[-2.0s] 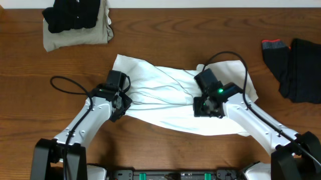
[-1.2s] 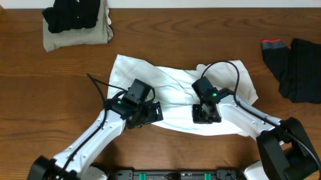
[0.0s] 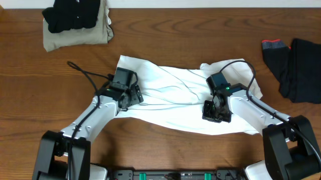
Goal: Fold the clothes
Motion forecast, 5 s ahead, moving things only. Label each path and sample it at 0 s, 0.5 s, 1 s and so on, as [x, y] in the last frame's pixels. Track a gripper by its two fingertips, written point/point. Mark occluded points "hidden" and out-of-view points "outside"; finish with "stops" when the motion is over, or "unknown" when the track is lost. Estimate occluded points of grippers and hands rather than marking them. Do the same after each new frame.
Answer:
white shirt: [190, 98] [190, 98] [190, 98] [190, 98] [190, 98] [190, 98] [192, 98] [197, 96] stops
robot's left gripper: [119, 101]/[137, 95] [113, 108]/[124, 104] [123, 119]/[124, 119] [128, 117]/[128, 117] [129, 110]/[129, 110] [110, 109]/[111, 109] [103, 114]/[104, 114] [118, 89]/[120, 88] [117, 84]/[142, 78] [122, 71]/[144, 67] [117, 65]/[138, 59]
robot's right gripper: [210, 119]/[210, 119] [210, 119]/[210, 119] [210, 119]/[210, 119] [210, 119]/[210, 119] [210, 119]/[210, 119] [210, 119]/[210, 119] [213, 119]/[213, 119] [222, 114]/[222, 114] [217, 65]/[241, 74] [242, 44]/[263, 54] [236, 45]/[256, 53]

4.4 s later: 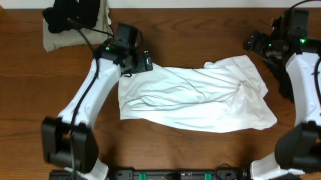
white shirt: [197, 96] [197, 96] [197, 96] [197, 96] [197, 96] [197, 96] [197, 96] [198, 97] [198, 99] [198, 101] [196, 104]
robot's left gripper: [124, 68]/[148, 64] [116, 67]/[137, 61] [121, 71]/[141, 65] [121, 69]/[141, 63] [125, 69]/[137, 65] [131, 67]/[132, 66] [130, 64]/[130, 64] [128, 71]/[129, 71] [125, 78]/[125, 78] [119, 87]/[119, 87] [111, 87]/[112, 87]
robot's right gripper: [244, 44]/[266, 54] [236, 44]/[256, 52] [236, 48]/[257, 54] [234, 53]/[255, 59] [242, 59]/[247, 60] [246, 59]/[246, 59] [249, 55]/[249, 55] [248, 64]/[248, 64] [254, 70]/[254, 70] [255, 77]/[255, 77] [259, 74]/[259, 74]

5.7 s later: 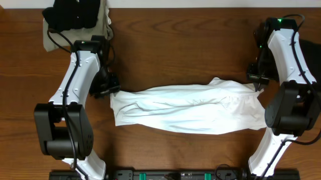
robot's left gripper: [104, 99]/[114, 96] [103, 97]/[115, 94] [108, 93]/[119, 89] stops
robot's right gripper: [258, 91]/[258, 91] [246, 84]/[269, 89] [232, 71]/[256, 76] [236, 77]/[242, 79] [230, 80]/[230, 80] [240, 78]/[245, 80] [244, 80]/[260, 88] [240, 79]/[252, 86] [237, 82]/[245, 87] [241, 85]/[241, 85] [249, 86]/[258, 91]

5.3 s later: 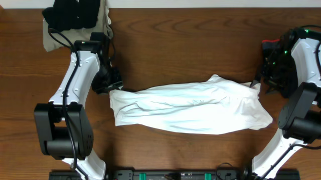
robot's right gripper: [251, 87]/[265, 93] [244, 89]/[256, 96] [244, 91]/[254, 97] [243, 91]/[246, 93] [244, 85]/[245, 85] [239, 89]/[239, 89] [234, 98]/[234, 98] [225, 101]/[226, 101] [252, 79]/[271, 91] [238, 83]/[250, 93] [241, 97]/[250, 103]

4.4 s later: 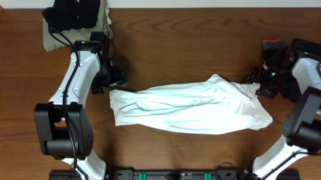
robot's right gripper: [241, 83]/[254, 93] [239, 95]/[246, 100] [254, 104]/[264, 110] [255, 88]/[267, 95] [235, 83]/[235, 83] [230, 87]/[230, 87] [230, 106]/[230, 106] [237, 78]/[237, 78] [235, 81]/[235, 81] [231, 95]/[231, 95] [231, 107]/[231, 107]

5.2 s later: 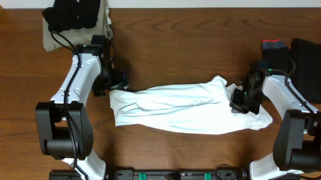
white shirt: [195, 107] [195, 107] [195, 107] [195, 107] [195, 107] [195, 107] [195, 108] [197, 112] [200, 116] stops
robot's left gripper: [106, 94]/[125, 88] [106, 94]/[125, 88] [106, 94]/[125, 87] [106, 94]/[125, 87] [106, 94]/[125, 87] [106, 94]/[125, 87] [106, 93]/[125, 87] [106, 93]/[125, 87] [107, 93]/[125, 87] [134, 86]/[140, 85] [175, 99]/[175, 99]
robot's right gripper: [233, 111]/[233, 111] [236, 101]/[237, 102] [233, 67]/[244, 72] [221, 75]/[231, 79] [219, 78]/[223, 80] [221, 78]/[221, 78] [218, 90]/[218, 90] [216, 112]/[216, 112] [230, 115]/[246, 119] [234, 102]/[248, 106] [225, 108]/[225, 108]

